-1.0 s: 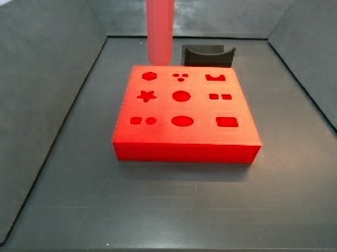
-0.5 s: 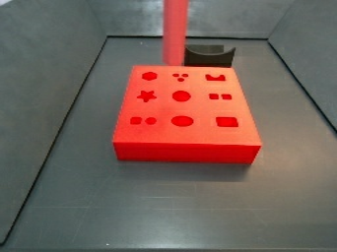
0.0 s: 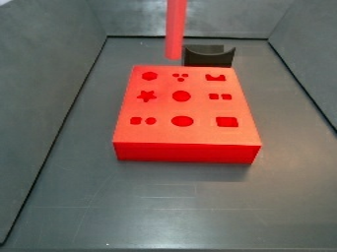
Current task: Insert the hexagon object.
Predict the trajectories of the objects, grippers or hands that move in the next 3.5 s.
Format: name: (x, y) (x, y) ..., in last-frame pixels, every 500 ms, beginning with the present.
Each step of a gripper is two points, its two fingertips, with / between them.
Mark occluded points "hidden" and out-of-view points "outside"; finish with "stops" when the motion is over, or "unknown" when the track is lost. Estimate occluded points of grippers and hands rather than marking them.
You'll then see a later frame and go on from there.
red hexagonal peg: (176, 15) (168, 27) (158, 29) (147, 32) (150, 37) (148, 39) (148, 44) (148, 48)
gripper: outside (177, 1)/(157, 4) (150, 4)/(130, 7) (155, 7)/(136, 10) (157, 13)/(138, 16) (156, 16)/(136, 19) (155, 19)/(136, 22) (155, 35)/(137, 38)

